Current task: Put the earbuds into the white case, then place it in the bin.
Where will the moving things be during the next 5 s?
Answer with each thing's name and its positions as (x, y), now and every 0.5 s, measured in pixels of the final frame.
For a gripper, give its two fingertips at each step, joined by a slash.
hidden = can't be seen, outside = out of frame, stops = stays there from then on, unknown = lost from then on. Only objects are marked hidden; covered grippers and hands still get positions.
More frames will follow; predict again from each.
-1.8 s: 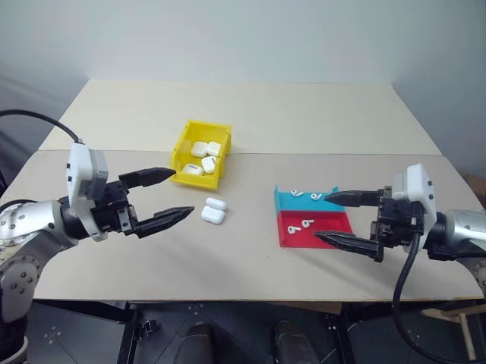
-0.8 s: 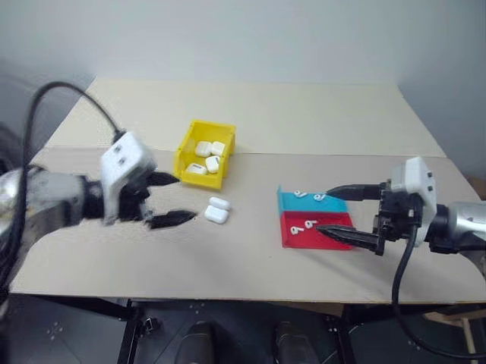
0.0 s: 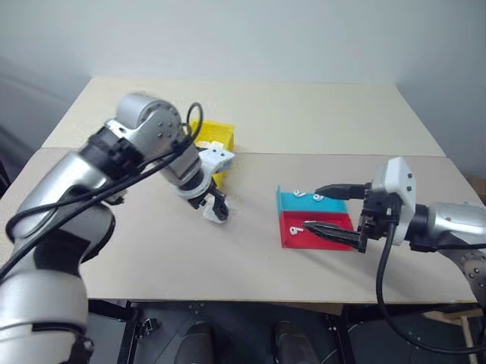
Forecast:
white earbud charging case: (215, 211) (215, 211) (214, 210) (213, 210) (212, 206) (217, 201) (223, 196) (232, 201) (235, 208) stops
left gripper: (205, 203)/(226, 218) (204, 206)/(219, 220) (204, 207)/(221, 218) (204, 209)/(222, 217) (203, 205)/(220, 214) (213, 195)/(228, 217) (223, 186)/(236, 220) (234, 187)/(245, 228) (237, 193)/(247, 234) stops
right gripper: (314, 191)/(302, 224) (312, 195)/(298, 228) (311, 197)/(298, 230) (310, 198)/(297, 232) (311, 200)/(298, 234) (319, 198)/(307, 233) (327, 197)/(315, 231) (321, 206)/(314, 235) (304, 215)/(299, 238) (293, 221)/(291, 236) (292, 224)/(290, 233)

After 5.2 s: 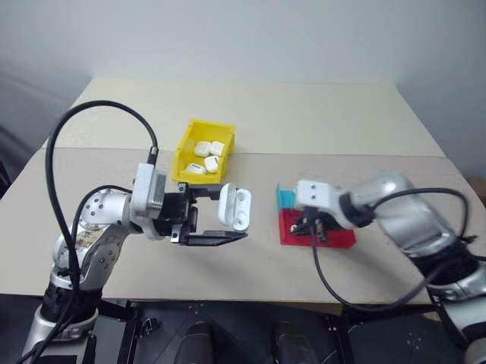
white earbud charging case: (235, 207) (249, 194) (261, 187) (264, 187) (263, 187) (258, 183) (247, 179) (241, 181) (239, 180) (237, 180) (236, 183)
white earbud: (295, 227) (288, 166) (268, 164) (268, 168) (269, 174) (264, 175) (253, 170) (246, 172) (245, 171) (241, 171) (240, 174)
left gripper: (238, 193)/(248, 234) (251, 183)/(260, 222) (263, 179)/(272, 215) (267, 178)/(276, 215) (265, 178)/(275, 215) (260, 175)/(271, 210) (250, 171)/(261, 204) (244, 172)/(254, 205) (242, 171)/(254, 204) (240, 171)/(252, 204) (239, 174)/(251, 207)
right gripper: (293, 224)/(291, 232) (288, 161)/(282, 171) (268, 158)/(261, 168) (268, 158)/(260, 172) (279, 152)/(266, 174) (317, 132)/(299, 167) (310, 161)/(305, 184) (309, 176)/(312, 194) (309, 184)/(314, 197) (307, 188)/(311, 198) (306, 190)/(309, 197)

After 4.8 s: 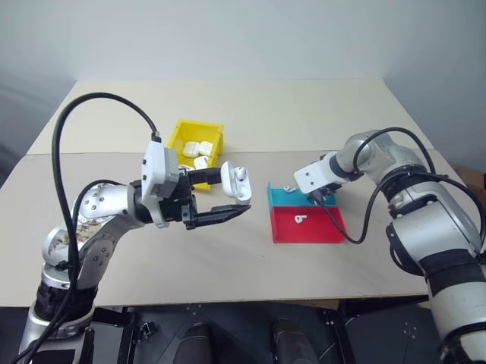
white earbud charging case: (236, 183) (235, 183) (236, 179) (244, 169) (254, 166) (257, 171) (261, 175) (262, 177) (267, 180) (274, 181) (276, 180)
white earbud: (241, 174) (240, 174) (241, 170) (249, 160) (259, 158) (263, 162) (267, 167) (268, 169) (272, 173) (278, 174) hidden
white earbud: hidden hidden (300, 156) (296, 146) (283, 149) (278, 163) (272, 177) (269, 184) (273, 187) (279, 187) hidden
left gripper: (239, 174)/(251, 206) (238, 174)/(250, 207) (240, 171)/(252, 204) (246, 162)/(258, 194) (256, 160)/(267, 192) (260, 164)/(270, 196) (263, 168)/(274, 201) (265, 169)/(274, 203) (269, 173)/(277, 205) (275, 172)/(282, 203) (273, 171)/(281, 200)
right gripper: (306, 190)/(309, 197) (306, 190)/(309, 196) (302, 167)/(302, 175) (297, 139)/(294, 148) (285, 141)/(280, 151) (279, 155)/(274, 167) (273, 169)/(268, 184) (275, 174)/(268, 198) (281, 157)/(275, 172) (263, 154)/(260, 160) (265, 166)/(263, 172)

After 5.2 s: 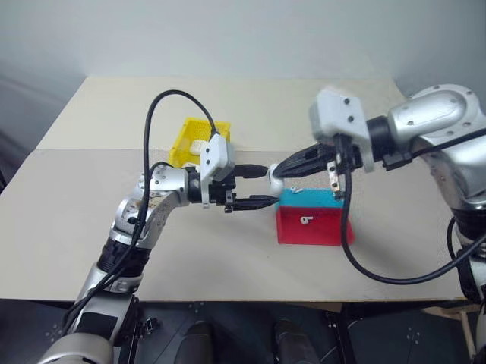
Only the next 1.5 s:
white earbud charging case: (276, 180) (231, 148) (194, 140) (201, 154)
left gripper: (270, 171)/(279, 199) (225, 142)/(242, 161) (184, 134)/(211, 141) (186, 141)/(219, 147)
right gripper: (274, 170)/(273, 175) (300, 154)/(298, 157) (302, 177)/(299, 180) (301, 175)/(298, 178)

